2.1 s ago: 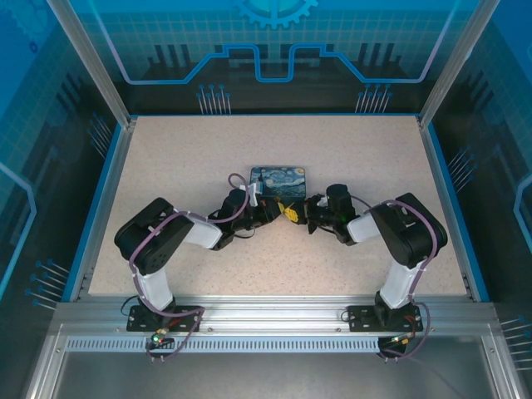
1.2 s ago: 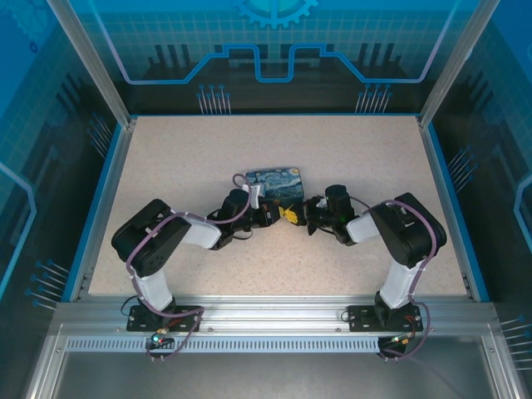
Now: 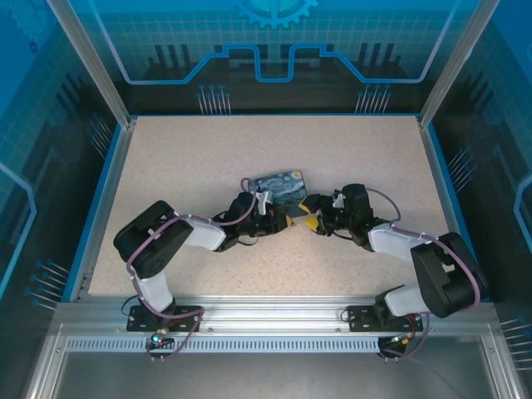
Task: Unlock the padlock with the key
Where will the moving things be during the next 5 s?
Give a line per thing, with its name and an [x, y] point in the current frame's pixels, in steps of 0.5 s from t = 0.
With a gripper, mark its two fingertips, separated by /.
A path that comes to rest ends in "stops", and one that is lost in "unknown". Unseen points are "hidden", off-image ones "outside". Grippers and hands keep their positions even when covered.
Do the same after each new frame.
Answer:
Starry Night tin box: [280, 194] [283, 201] [285, 202] [287, 203] [290, 204] [292, 204] stops
small blue padlock with key: [292, 223] [290, 229] [290, 229] hidden hidden hidden hidden hidden hidden [296, 232] [295, 234]
robot's left gripper: [288, 223]/[289, 222] [285, 229]/[286, 229] [287, 229]/[288, 229] [287, 232]/[288, 231] [287, 232]/[288, 232] [293, 230]/[294, 230] [294, 229]/[295, 228] [295, 227]/[296, 227] [295, 228]/[296, 227] [290, 231]/[294, 230] [280, 236]/[293, 233]
robot's right gripper: [300, 205]/[305, 218] [308, 210]/[314, 217] [299, 227]/[308, 228] [293, 236]/[303, 233] [292, 240]/[303, 236] [303, 236]/[315, 232] [299, 235]/[311, 231] [297, 232]/[301, 230] [294, 230]/[308, 226] [307, 227]/[322, 226] [304, 228]/[319, 231]

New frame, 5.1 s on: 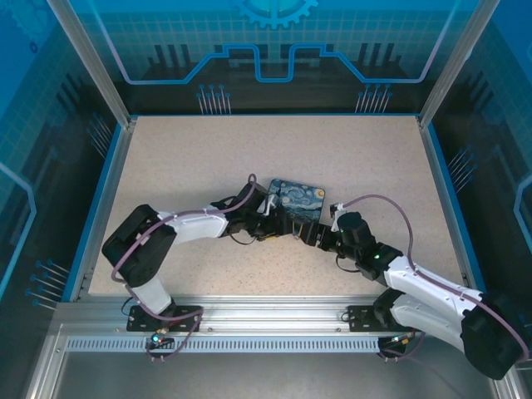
Starry Night tin box: [294, 205] [294, 205] [288, 194] stops
small blue padlock with key: [295, 234] [290, 227] [291, 221] [291, 218] hidden hidden [292, 219] stops
robot's left gripper: [279, 235]/[292, 232] [263, 219]/[285, 212] [248, 218]/[270, 210] [244, 216]/[265, 206] [248, 212]/[269, 201] stops
robot's right gripper: [302, 229]/[318, 232] [294, 229]/[309, 233] [286, 210]/[302, 215] [290, 208]/[305, 211] [292, 220]/[303, 220] [289, 222]/[301, 222] [287, 218]/[297, 219] [288, 217]/[295, 217] [288, 218]/[295, 218] [290, 219]/[295, 219] [292, 221]/[294, 221]

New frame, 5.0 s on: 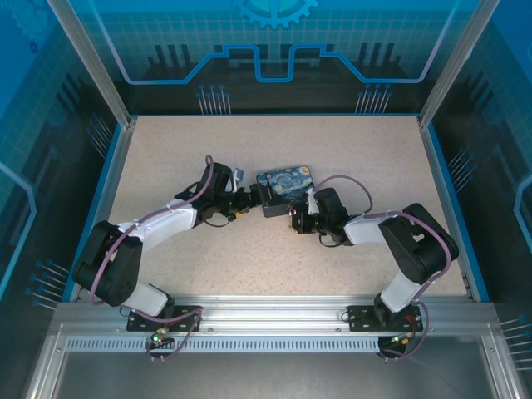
Starry Night tin box: [287, 190] [289, 192] [292, 193] [294, 194] [296, 194] [298, 192] [298, 190] stops
small blue padlock with key: [293, 218] [296, 219] [299, 220] [301, 221] [303, 220] [304, 218] [306, 214] [309, 211] [311, 209] [313, 207] [315, 206]
robot's left gripper: [249, 210]/[269, 198] [245, 207]/[267, 196] [250, 198]/[277, 196] [248, 201]/[276, 202] [250, 200]/[278, 202] [252, 200]/[279, 202] [254, 199]/[281, 201] [257, 199]/[282, 201] [259, 199]/[285, 201] stops
robot's right gripper: [292, 221]/[294, 221] [299, 222]/[300, 222] [302, 223]/[303, 223] [302, 223]/[303, 223] [305, 221]/[306, 222] [303, 219]/[305, 220] [303, 215]/[304, 216] [308, 205]/[309, 206] [313, 204]/[314, 205] stops

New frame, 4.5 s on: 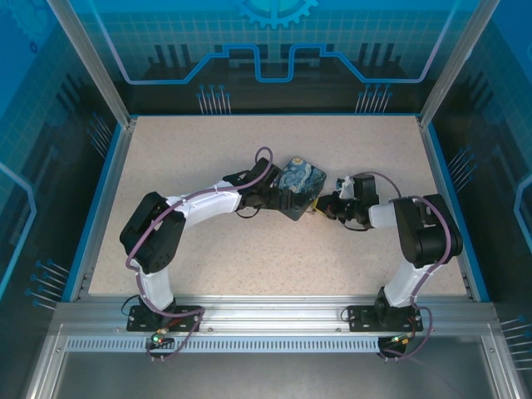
Starry Night tin box: [299, 187] [300, 186] [302, 186] [305, 184] [313, 179] [315, 183] [317, 190] [318, 190] [319, 187] stops
small blue padlock with key: [313, 207] [315, 206] [318, 205] [322, 202] [331, 196] [329, 208] [324, 213] [325, 213] [327, 210] [332, 204] [337, 202]
robot's left gripper: [260, 200]/[285, 202] [262, 200]/[286, 202] [263, 200]/[287, 202] [263, 200]/[287, 202] [253, 216]/[276, 220] [255, 207]/[280, 210] [271, 196]/[297, 200] [272, 191]/[299, 198] [276, 190]/[301, 197] stops
robot's right gripper: [314, 205]/[315, 206] [316, 203]/[317, 204] [320, 203]/[321, 204] [320, 201]/[321, 201] [329, 190]/[330, 191] [325, 208]/[325, 209] [322, 216]/[323, 216] [323, 216]/[324, 216] [325, 211]/[325, 212] [338, 199]/[339, 200] [340, 201]/[341, 202]

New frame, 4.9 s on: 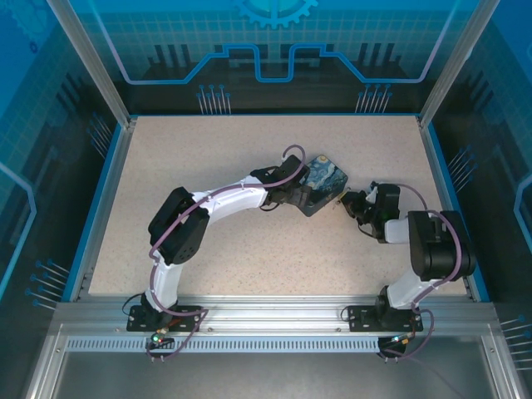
small blue padlock with key: [342, 198] [321, 220] [300, 242] [233, 233] [224, 236] stops
robot's left gripper: [277, 190]/[302, 196] [273, 192]/[300, 199] [240, 188]/[269, 189] [205, 184]/[234, 179] [204, 186]/[233, 181] [197, 182]/[227, 176] [174, 185]/[205, 180] [157, 189]/[188, 183] [159, 190]/[187, 184] [169, 186]/[197, 183] [171, 185]/[199, 183]
robot's right gripper: [341, 197]/[341, 198] [339, 214]/[339, 215] [300, 244]/[301, 244] [234, 236]/[235, 236] [229, 235]/[243, 239] [254, 217]/[274, 220] [349, 180]/[376, 191] [385, 188]/[414, 202] [380, 190]/[408, 202] [352, 187]/[382, 187] [350, 187]/[379, 187]

